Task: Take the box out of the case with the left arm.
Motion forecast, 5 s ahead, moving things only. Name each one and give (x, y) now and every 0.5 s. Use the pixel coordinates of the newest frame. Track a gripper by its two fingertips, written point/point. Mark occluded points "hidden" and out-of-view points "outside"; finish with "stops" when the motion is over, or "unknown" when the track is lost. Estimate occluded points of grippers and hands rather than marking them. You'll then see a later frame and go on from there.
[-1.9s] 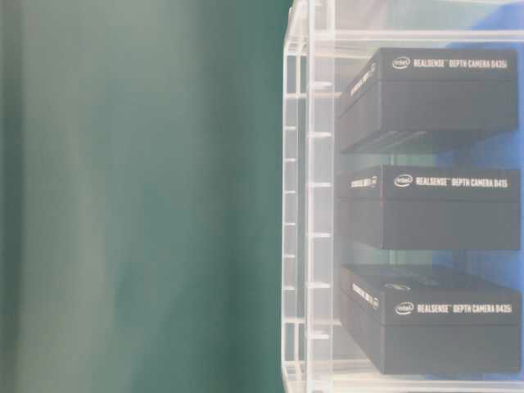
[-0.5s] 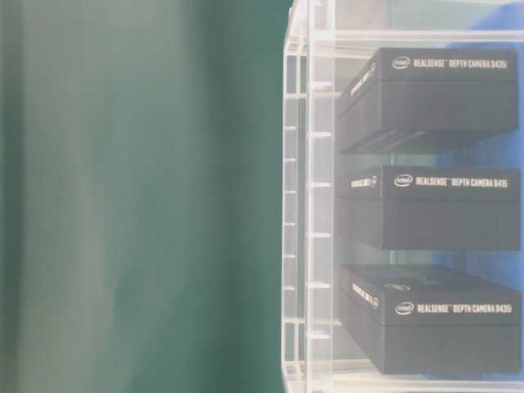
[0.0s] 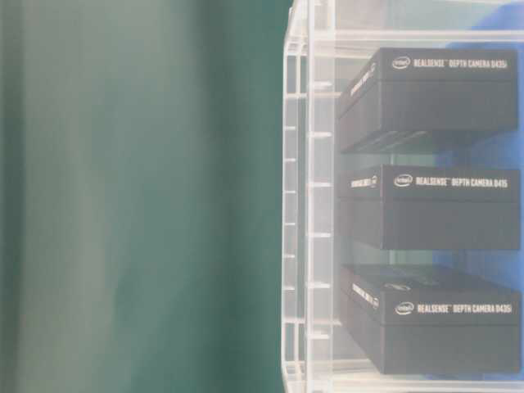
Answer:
black robot gripper: outside outside outside outside outside outside outside outside outside (190, 340)/(200, 376) (212, 198)/(224, 279)

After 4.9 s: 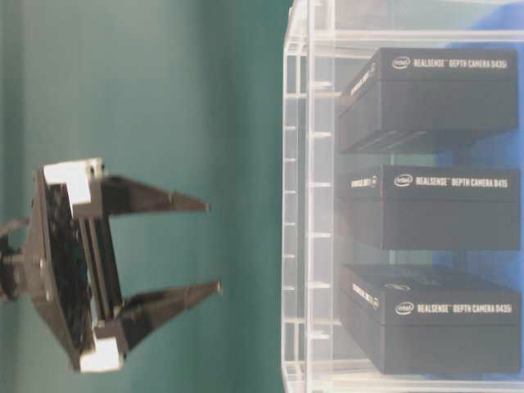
black robot gripper: (209, 206)/(220, 287) (229, 154)/(241, 236) (244, 150)/(253, 232) (249, 150)/(256, 231) (248, 150)/(256, 231) (248, 151)/(256, 232) (284, 155)/(288, 235) (327, 159)/(329, 240) (355, 160)/(355, 242) (379, 160)/(378, 242) (403, 160)/(400, 242)

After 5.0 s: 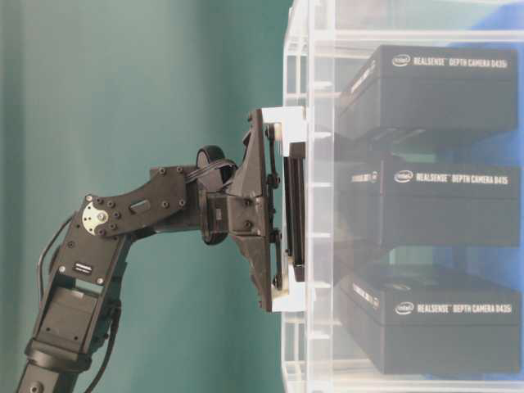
black RealSense D415 box: (431, 204) (412, 217) (393, 231) (304, 217) (214, 202) (178, 198) (178, 199) (178, 207) (177, 212) (178, 212) (211, 236)
black robot gripper: (404, 160)/(401, 242) (390, 176)/(387, 253) (375, 191)/(374, 265) (289, 178)/(290, 254) (202, 165)/(206, 242) (168, 161)/(172, 238) (168, 162)/(173, 240) (166, 168)/(170, 247) (164, 168)/(168, 255) (163, 162)/(167, 261) (185, 172)/(192, 296)

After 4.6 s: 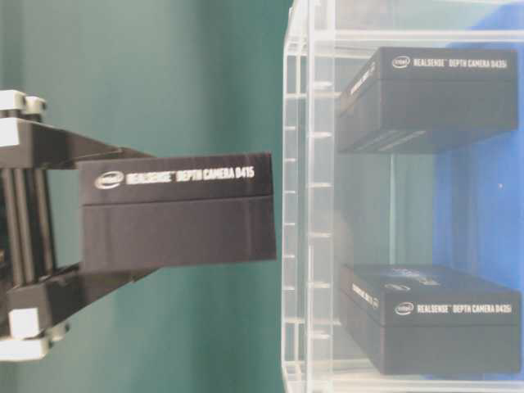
black RealSense D415 box: (178, 212) (220, 243) (262, 273) (304, 304) (455, 275) (495, 250) (498, 244) stops
black robot gripper: (162, 160)/(167, 262) (191, 175)/(198, 305) (220, 190)/(230, 349) (249, 204)/(261, 391) (498, 182)/(495, 349) (522, 196)/(522, 364) (522, 179)/(522, 380) (457, 203)/(461, 385) (387, 228)/(396, 389) (318, 253)/(330, 391) outside

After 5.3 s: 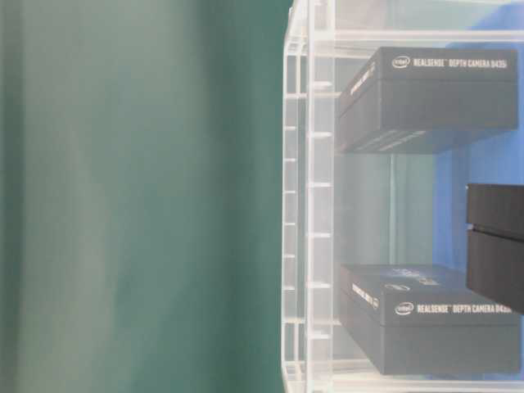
black robot gripper: outside outside outside outside outside (227, 327)/(237, 391) (229, 313)/(239, 382) (232, 291)/(243, 364) (236, 268)/(246, 346) (251, 263)/(260, 343) (275, 269)/(282, 349)

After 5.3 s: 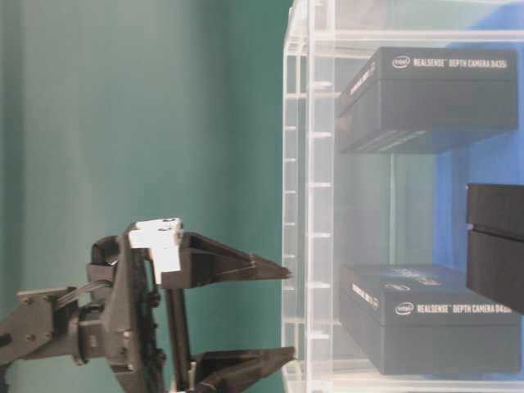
black RealSense D435i box: (431, 318) (431, 318) (431, 318) (431, 316) (431, 316) (431, 316) (429, 315) (380, 319) (278, 328) (158, 338) (135, 341)
black robot gripper: (291, 273)/(296, 353) (336, 269)/(340, 349) (363, 269)/(367, 348) (376, 268)/(379, 345) (380, 271)/(381, 343) (383, 275)/(384, 342) (382, 275)/(383, 342) (335, 278)/(337, 349) (238, 285)/(243, 363) (130, 300)/(136, 380) (106, 303)/(114, 383)

